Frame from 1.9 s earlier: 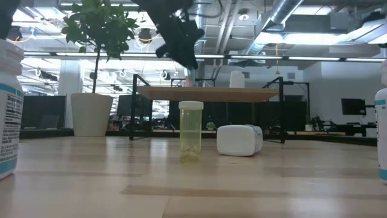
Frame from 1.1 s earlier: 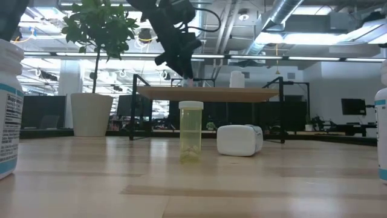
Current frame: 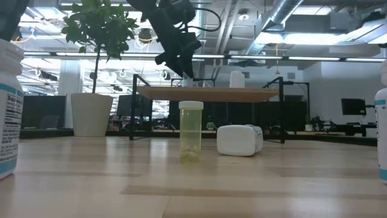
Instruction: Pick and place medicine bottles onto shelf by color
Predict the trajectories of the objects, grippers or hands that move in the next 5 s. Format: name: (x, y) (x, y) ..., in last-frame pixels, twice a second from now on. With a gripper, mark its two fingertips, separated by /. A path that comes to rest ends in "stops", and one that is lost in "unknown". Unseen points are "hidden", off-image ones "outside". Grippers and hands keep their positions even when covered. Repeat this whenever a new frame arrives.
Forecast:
robot's left gripper: (186, 79)/(192, 78) (187, 78)/(194, 77) (185, 59)/(193, 57) (186, 44)/(188, 30) (177, 20)/(175, 3) (166, 74)/(160, 63) (167, 105)/(158, 100) (184, 99)/(176, 97) (186, 97)/(180, 95) (202, 116)/(197, 119) (201, 118)/(197, 119)

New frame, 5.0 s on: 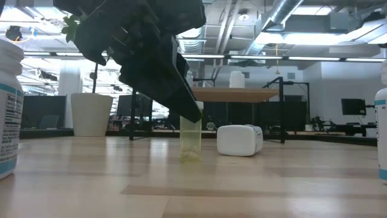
yellow pill vial with white cap: (190, 131) (203, 86) (200, 59) (181, 61) (178, 64) (184, 72) (188, 77) stops
robot's left gripper: (201, 118)/(197, 119) (220, 80)/(222, 78) (204, 55)/(207, 53) (182, 56)/(184, 55) (186, 60)/(188, 59) (189, 73)/(191, 72) (190, 72)/(193, 71) (190, 73)/(193, 71) (191, 71)/(196, 69) (194, 45)/(199, 41) (175, 44)/(177, 38)
robot's right gripper: outside outside outside outside outside outside outside outside outside outside (293, 10)/(298, 13)

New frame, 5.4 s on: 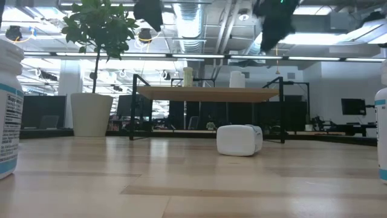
white bottle with blue-striped label: (239, 140) (239, 140) (239, 140) (239, 140) (239, 140) (239, 140) (240, 140) (245, 141) (263, 143) (282, 145) (293, 147)
robot's left gripper: (160, 32)/(161, 26) (157, 26)/(158, 21) (157, 26)/(158, 22) (152, 29)/(153, 25) (144, 40)/(145, 34) (190, 65)/(193, 54) (230, 110)/(240, 106) (228, 130)/(238, 129) (218, 143)/(227, 143) (225, 126)/(235, 124) (187, 64)/(190, 56)
robot's right gripper: (261, 49)/(266, 50) (250, 79)/(252, 80) (242, 81)/(244, 81) (264, 62)/(265, 63) outside/(311, 1) outside (340, 2)/(337, 6) (341, 3)/(338, 7) (341, 3)/(338, 7) (341, 2)/(338, 7) (341, 27)/(336, 32)

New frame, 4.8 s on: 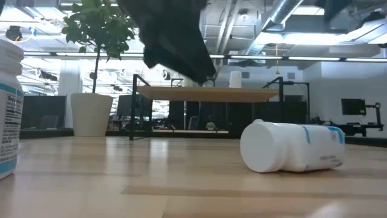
robot's left gripper: (206, 83)/(213, 78) (171, 65)/(172, 58) (152, 78)/(152, 75) (116, 83)/(113, 83) (68, 13)/(56, 3) outside outside outside outside outside outside
robot's right gripper: (331, 14)/(328, 18) outside/(380, 19) outside/(371, 59) outside/(382, 39) outside outside outside/(339, 20) outside/(354, 42) outside/(351, 79) outside/(371, 136) outside/(375, 109)

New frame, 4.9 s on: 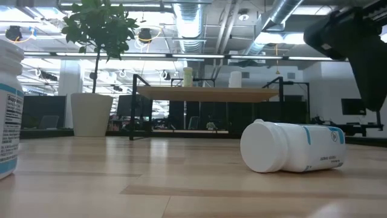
white bottle with blue-striped label: hidden hidden (271, 16) (251, 36) (231, 55) (211, 75) stops
robot's right gripper: outside/(369, 110) outside/(369, 96) outside (218, 20)/(216, 22) (210, 59)/(210, 61) (209, 69)/(210, 71) (209, 69)/(209, 73) (209, 68)/(209, 71) (221, 22)/(219, 31) outside outside

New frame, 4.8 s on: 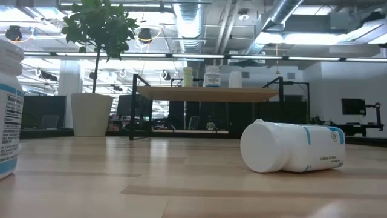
white bottle with blue-striped label: (9, 109) (9, 109) (3, 110) hidden (64, 62) (107, 57) (179, 47) (211, 48) (211, 61) (211, 69) (212, 73)
robot's left gripper: outside (12, 39)/outside (43, 75)/outside (16, 99)/outside outside (184, 36)/(176, 32) (212, 38)/(213, 34) (218, 49)/(220, 46) (217, 58)/(219, 56) (210, 68)/(212, 67) (213, 67)/(215, 65)

